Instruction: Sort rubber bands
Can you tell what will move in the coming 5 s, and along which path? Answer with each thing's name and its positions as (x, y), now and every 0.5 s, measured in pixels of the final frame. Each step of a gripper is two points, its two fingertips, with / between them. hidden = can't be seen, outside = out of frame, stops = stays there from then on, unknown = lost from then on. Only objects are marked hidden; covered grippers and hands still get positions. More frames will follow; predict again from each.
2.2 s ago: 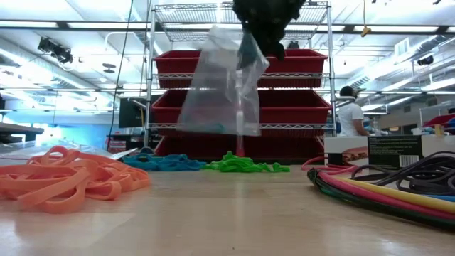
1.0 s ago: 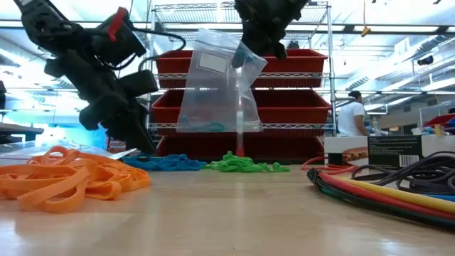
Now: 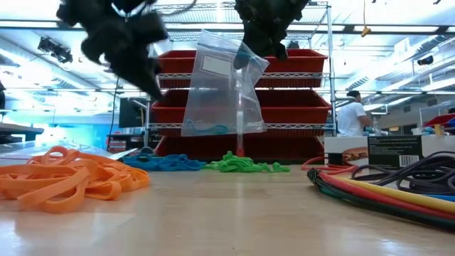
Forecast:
blue rubber band: (162, 161) (162, 161) (162, 161) (162, 161) (164, 156) (172, 106) (193, 9) (220, 25) (231, 48) (230, 65) (229, 93)
robot's left gripper: (162, 104)/(161, 103) (164, 145)/(164, 145) (161, 144)/(162, 146) (160, 159)/(162, 160) (163, 170)/(163, 171) (180, 106)/(180, 106) outside (236, 18)/(236, 18) (230, 35)/(230, 35) (212, 61)/(210, 63) (214, 40)/(209, 48)

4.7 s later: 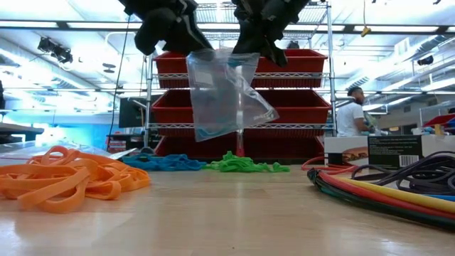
clear zip bag: (227, 94) (226, 94) (226, 94) (226, 94) (220, 97) (219, 94) (219, 98) (239, 107) (251, 113) (247, 112) (243, 112)
blue rubber band: (213, 132) (213, 132) (215, 130) (216, 130) (211, 137) (207, 131) (211, 136) (231, 146) (244, 153) (241, 152) (238, 151)
blue rubber band: (230, 70) (228, 108) (228, 117) (228, 115) (225, 120) (224, 122) (232, 126) (254, 136) (267, 142) (263, 142) (259, 140)
robot's left gripper: (214, 54)/(212, 59) (210, 37)/(203, 45) (208, 45)/(201, 54) (199, 73)/(198, 74) (205, 62)/(205, 62) (202, 61)/(202, 61) (201, 65)/(199, 66) (210, 46)/(203, 57) (174, 107)/(163, 118) (168, 153)/(163, 156) (167, 156)/(167, 156)
robot's right gripper: (230, 65)/(230, 65) (231, 66)/(231, 66) (229, 65)/(229, 65) (225, 60)/(225, 60) (230, 63)/(236, 71) (238, 70)/(242, 74) (241, 72)/(241, 72) (254, 84)/(254, 84) (270, 91)/(270, 91) (263, 90)/(263, 90) (260, 88)/(260, 88)

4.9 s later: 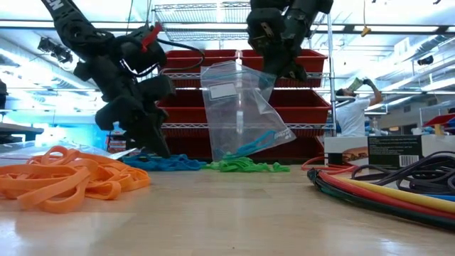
blue rubber band: (173, 159) (173, 159) (173, 160) (170, 154) (167, 148) (164, 142) (164, 149) (165, 156) (167, 150) (167, 138) (163, 123)
blue rubber band: (179, 164) (179, 164) (179, 164) (174, 160) (170, 157) (165, 154) (166, 157) (167, 160) (167, 157) (168, 149) (169, 134)
pile of blue rubber bands: (164, 163) (164, 163) (164, 163) (163, 160) (161, 157) (159, 154) (159, 157) (159, 160) (160, 159) (162, 157) (164, 158)
robot's left gripper: (167, 156)/(167, 156) (179, 118)/(178, 118) (172, 159)/(170, 160) (174, 151)/(174, 151) (171, 101)/(171, 101) (152, 144)/(151, 145) (153, 144)/(153, 144) (155, 142)/(152, 143) (151, 160)/(149, 162) (173, 108)/(173, 108) (155, 118)/(155, 118)

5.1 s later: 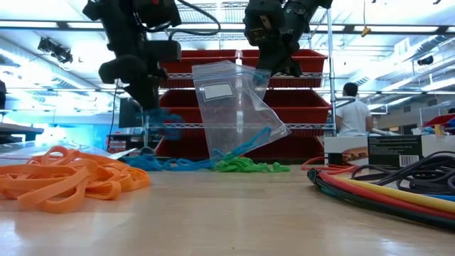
clear zip bag: (237, 111) (237, 111) (236, 111) (235, 110) (233, 110) (235, 110) (234, 110) (233, 109) (233, 110) (220, 95) (229, 102)
blue rubber band: (232, 151) (232, 151) (232, 151) (231, 151) (230, 150) (230, 150) (229, 149) (229, 149) (230, 150) (215, 136) (224, 143)
blue rubber band: (255, 139) (255, 139) (255, 139) (255, 138) (254, 138) (253, 138) (253, 138) (252, 137) (251, 139) (240, 124) (249, 132)
blue rubber band: (163, 119) (164, 139) (175, 117) (207, 18) (235, 63) (226, 65) (223, 65) (220, 65) (218, 72) (203, 48) (225, 96)
blue rubber band: (169, 131) (176, 154) (178, 162) stops
robot's left gripper: (159, 119)/(159, 119) (156, 138)/(154, 139) (173, 126)/(173, 126) (218, 20)/(218, 20) (227, 62)/(228, 62) (223, 59)/(225, 65) (213, 36)/(214, 44) (213, 52)/(214, 59) (215, 66)/(212, 66) (224, 52)/(222, 52) (191, 40)/(187, 40)
robot's right gripper: (255, 83)/(255, 83) (255, 83)/(255, 83) (255, 83)/(255, 83) (254, 83)/(254, 83) (253, 82)/(253, 82) (253, 82)/(253, 82) (253, 82)/(253, 82) (252, 81)/(252, 81) (250, 79)/(250, 79) (239, 63)/(239, 63) (271, 88)/(271, 88)

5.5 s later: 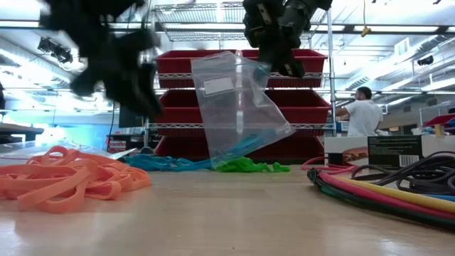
clear zip bag: (237, 108) (229, 106) (226, 105) (226, 104) stops
blue rubber band: (234, 150) (225, 145) (220, 144) (219, 143) stops
blue rubber band: (257, 139) (250, 135) (246, 133) stops
blue rubber band: (247, 143) (239, 139) (235, 138) stops
blue rubber band: (178, 162) (178, 162) (178, 162) (178, 162) (178, 162) (178, 162) (179, 159) (183, 131) (193, 69) (203, 89) (213, 109)
robot's left gripper: (163, 118)/(155, 123) (173, 150)/(172, 151) (180, 165)/(179, 166) (177, 160)/(177, 160) (182, 140)/(182, 140) (177, 151)/(177, 151) (177, 166)/(177, 166) (185, 135)/(185, 135) (199, 46)/(199, 46) (222, 59)/(222, 59) (230, 48)/(230, 50)
robot's right gripper: (254, 78)/(254, 78) (247, 75)/(247, 75) (246, 74)/(246, 74) (246, 74)/(246, 74) (246, 73)/(246, 73) (245, 72)/(245, 72) stops

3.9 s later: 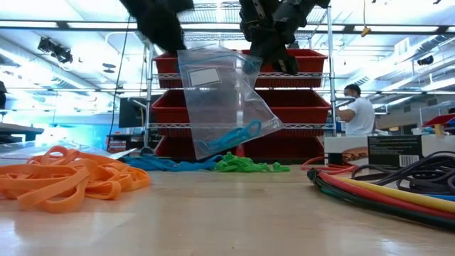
blue rubber band: (191, 65) (201, 85) (211, 105) (221, 125) (219, 125) stops
blue rubber band: (136, 162) (136, 162) (136, 162) (136, 162) (136, 162) (136, 162) (136, 162) (138, 163) (139, 163) (150, 129) (162, 87)
robot's left gripper: (195, 64)/(195, 64) (219, 49)/(219, 49) (229, 53)/(229, 55) (220, 34)/(220, 36) (175, 86)/(170, 89) (171, 126)/(171, 130) (158, 137)/(160, 141) (141, 162)/(138, 164) (141, 162)/(138, 164) (156, 146)/(156, 146) (163, 118)/(163, 118)

